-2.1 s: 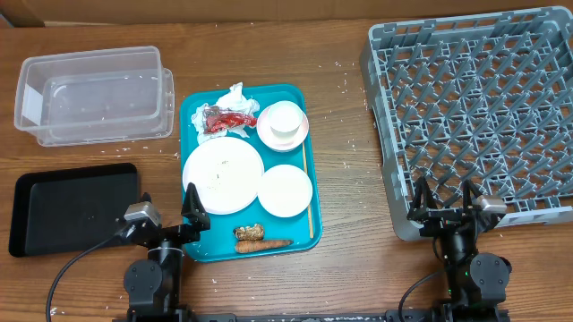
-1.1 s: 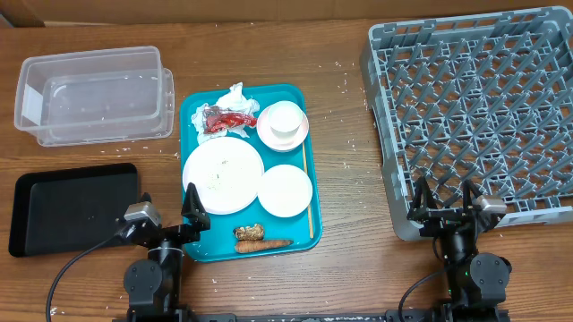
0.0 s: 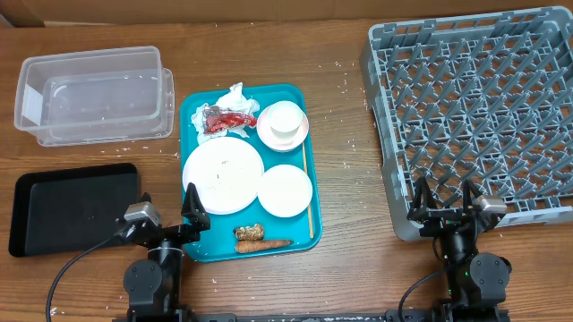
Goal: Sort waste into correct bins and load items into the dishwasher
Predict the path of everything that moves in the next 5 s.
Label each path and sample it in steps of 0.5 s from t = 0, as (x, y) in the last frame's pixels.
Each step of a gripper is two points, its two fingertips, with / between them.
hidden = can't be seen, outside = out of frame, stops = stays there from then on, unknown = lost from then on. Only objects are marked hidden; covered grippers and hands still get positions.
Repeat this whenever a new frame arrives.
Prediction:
robot's right gripper: (421, 178)/(464, 180) (421, 178)/(464, 180) (421, 178)/(464, 180) (421, 178)/(464, 180) (421, 178)/(464, 180) (421, 178)/(464, 180) (421, 178)/(464, 180) (421, 178)/(464, 180) (404, 184)/(421, 184) (426, 195)/(406, 184) (422, 168)/(424, 166)

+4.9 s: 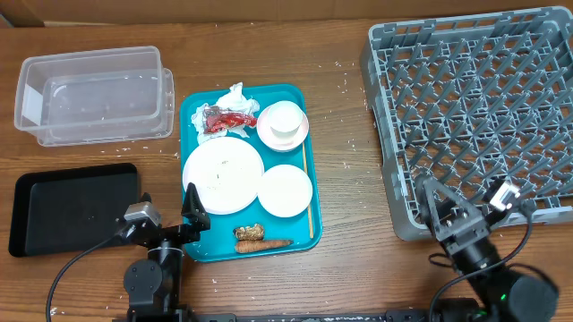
robot's right gripper: (426, 180)/(417, 174) (389, 108)/(424, 106) (257, 128)/(299, 106) (231, 112)/(270, 92) (243, 128)/(274, 114) (254, 134)/(278, 122) (264, 132)/(279, 124) (265, 122)/(269, 120) (266, 126)/(272, 123) (264, 129)/(271, 125) (269, 130)/(269, 129)

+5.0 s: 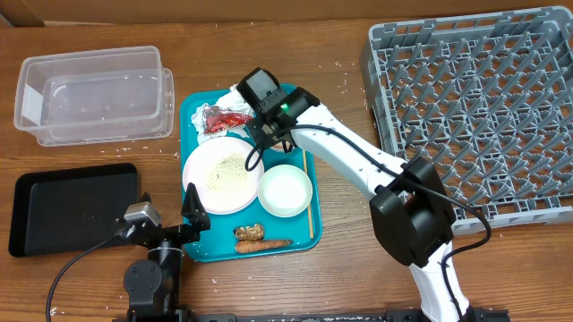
white cup: hidden hidden (406, 19) (408, 52) (432, 59) (436, 58) (433, 63) (435, 71) (440, 82) (441, 97) (441, 97)
robot's right gripper: (269, 130)/(269, 129) (262, 78)/(262, 78) (416, 6)/(416, 6) (418, 40)/(418, 40) (445, 47)/(445, 47) (450, 46)/(450, 46) (444, 53)/(444, 53) (450, 59)/(450, 60) (464, 76)/(464, 82) (504, 70)/(508, 81) (449, 73)/(468, 84)

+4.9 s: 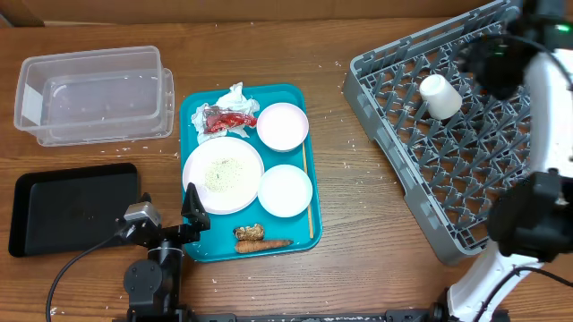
robot's right gripper: (460, 69)/(482, 85) (447, 85)/(447, 85) (437, 81)/(437, 81) (441, 84)/(441, 84) (456, 99)/(456, 99) (371, 89)/(398, 88) (359, 123)/(385, 116) (372, 103)/(376, 103) (374, 88)/(377, 88) (376, 74)/(393, 78) (378, 115)/(403, 112)

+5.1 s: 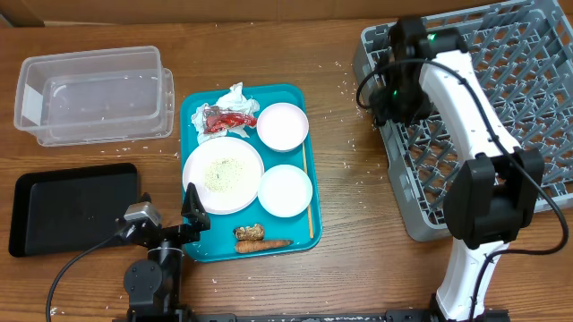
pink bowl: (282, 127) (282, 127) (282, 127) (282, 127) (282, 127) (282, 127) hidden hidden hidden (285, 126) (338, 106)
robot's right gripper: (374, 128)/(398, 124) (384, 137)/(390, 137) (379, 134)/(386, 135) (370, 135)/(390, 140) (309, 74)/(340, 79) (251, 135)/(280, 127) (258, 137)/(279, 130) (258, 136)/(275, 130) (261, 147)/(278, 141) (266, 140)/(269, 139) (280, 106)/(280, 106)

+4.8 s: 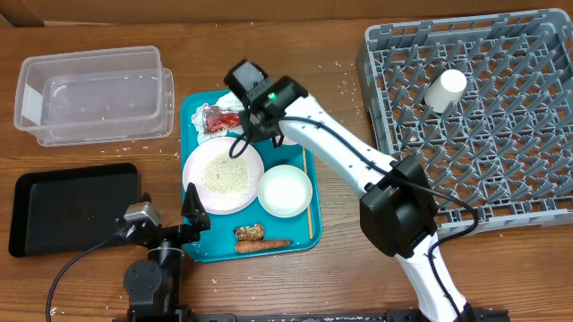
pink bowl: (286, 121) (417, 83) (510, 59) (498, 69) (487, 83) (498, 99) (513, 121) (517, 135) stops
robot's right gripper: (266, 126)/(266, 126) (371, 55)/(371, 55) (520, 37)/(520, 37) (488, 53)/(488, 53) (504, 68)/(504, 68) (511, 79)/(510, 83) (556, 97)/(557, 111) outside (384, 107)/(414, 117) (278, 158)/(308, 155) (249, 201)/(272, 194)

